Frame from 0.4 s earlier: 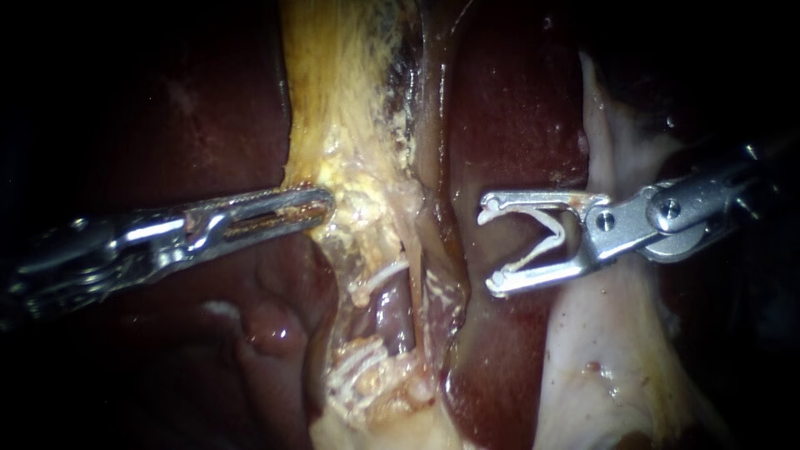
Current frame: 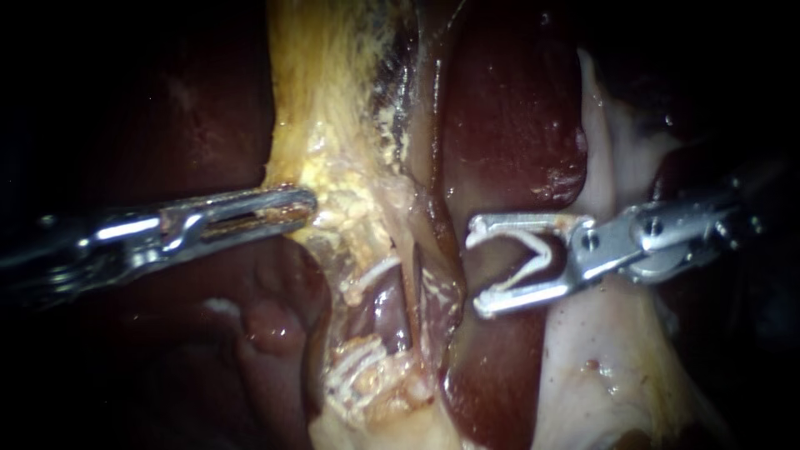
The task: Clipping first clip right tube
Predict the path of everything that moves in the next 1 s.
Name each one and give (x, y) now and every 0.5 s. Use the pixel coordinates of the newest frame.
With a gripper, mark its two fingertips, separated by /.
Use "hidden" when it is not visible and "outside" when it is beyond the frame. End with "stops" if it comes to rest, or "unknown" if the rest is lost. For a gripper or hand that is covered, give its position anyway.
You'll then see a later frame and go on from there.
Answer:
white surgical clip: (512, 264) (444, 319) (411, 335)
yellow gallbladder: (349, 122) (328, 125) (326, 126)
left gripper: (315, 196)/(312, 211) (275, 202)/(271, 221) (276, 205)/(272, 224)
right gripper: (470, 224)/(478, 309) (409, 284)/(415, 357) (376, 307)/(384, 375)

